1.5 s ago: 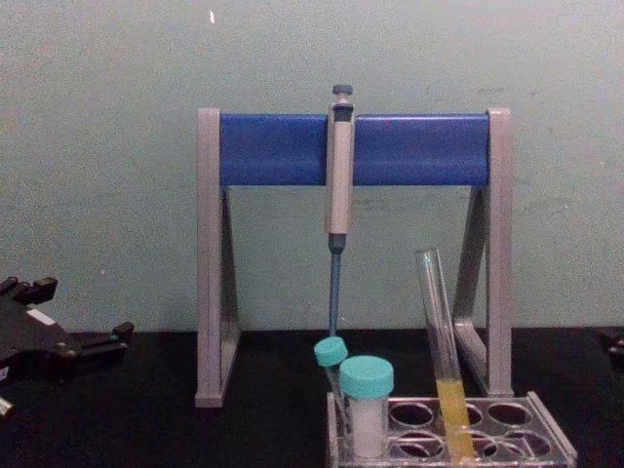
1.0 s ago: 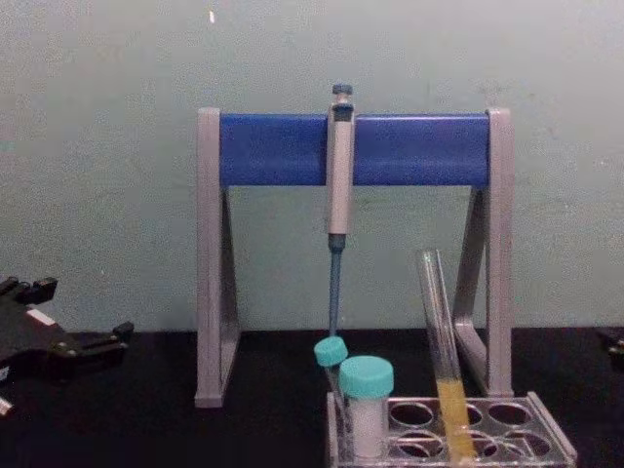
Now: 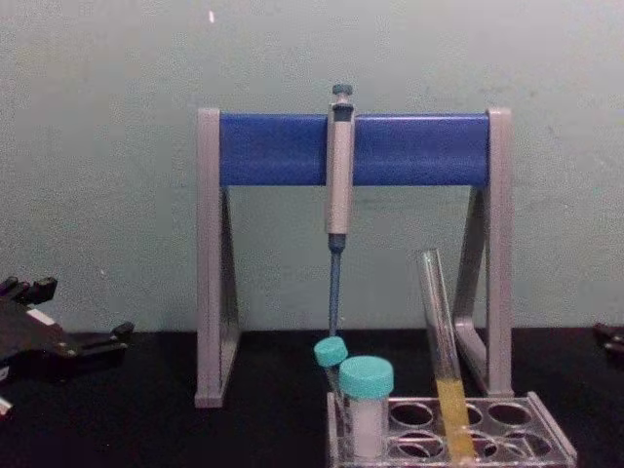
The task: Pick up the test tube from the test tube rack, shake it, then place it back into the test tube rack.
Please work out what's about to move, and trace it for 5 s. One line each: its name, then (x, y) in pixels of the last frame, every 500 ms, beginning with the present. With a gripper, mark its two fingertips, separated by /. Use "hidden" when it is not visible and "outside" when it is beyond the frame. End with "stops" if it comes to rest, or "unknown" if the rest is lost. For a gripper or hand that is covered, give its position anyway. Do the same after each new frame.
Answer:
glass test tube with yellow liquid: (446, 362) (446, 362) (446, 362) (446, 362) (446, 362) (446, 362) (446, 362) (446, 362) (445, 361) (446, 355) (456, 316)
robot's right gripper: (603, 332)/outside (578, 273)/outside (475, 279)/(538, 240) (405, 300)/(462, 268) (393, 323)/(449, 291) (394, 324)/(450, 292) (396, 322)/(447, 293) (409, 314)/(435, 299) (418, 310)/(431, 303) (419, 306)/(432, 298) (430, 256)/(444, 249)

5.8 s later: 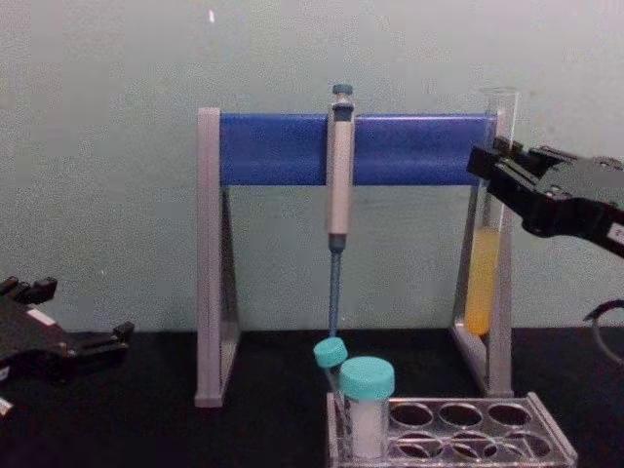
glass test tube with yellow liquid: (490, 211) (482, 213) (465, 223) (539, 249) (556, 233) (487, 221) (499, 250) (595, 260) (533, 242) (528, 249) (532, 251)
robot's right gripper: (478, 154)/(494, 148) (470, 157)/(485, 151) (445, 158)/(457, 152) (521, 187)/(532, 180) (550, 173)/(564, 165) (474, 161)/(486, 156) (489, 177)/(498, 173) (576, 195)/(587, 188) (516, 182)/(528, 175) (454, 168)/(465, 162) (524, 190)/(534, 183)

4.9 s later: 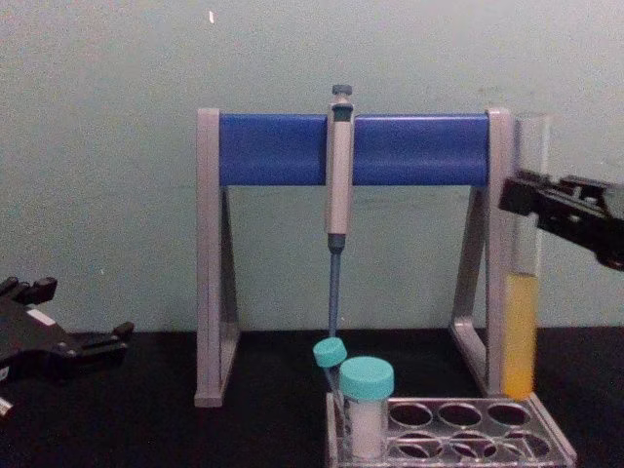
glass test tube with yellow liquid: (525, 255) (542, 236) (494, 228) (487, 252) (476, 271) (468, 299) (460, 329) (455, 349) (453, 358) (454, 359) (449, 362)
robot's right gripper: (508, 188)/(518, 181) (532, 170)/(545, 163) (472, 163)/(484, 158) (482, 185)/(492, 179) (464, 207)/(474, 202) (453, 239)/(463, 232) (443, 273)/(453, 266) (436, 294)/(446, 287) (432, 306)/(442, 298) (433, 307)/(444, 300) (425, 310)/(446, 295)

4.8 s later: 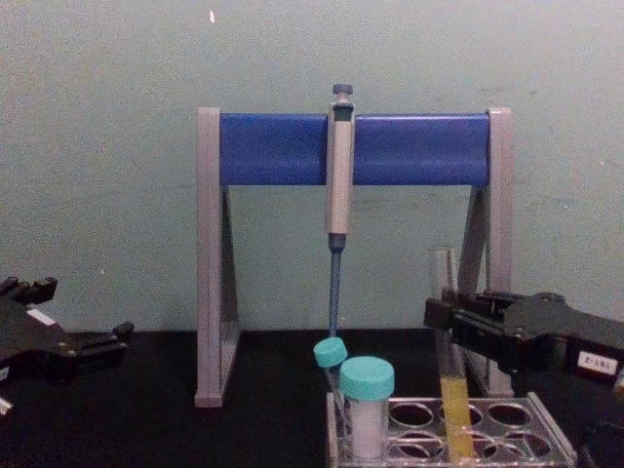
robot's right gripper: (431, 308)/(444, 298) (418, 315)/(452, 290) (414, 320)/(458, 287) (414, 309)/(459, 275) (476, 203)/(532, 177) (568, 261)/outside (576, 343)/outside stops

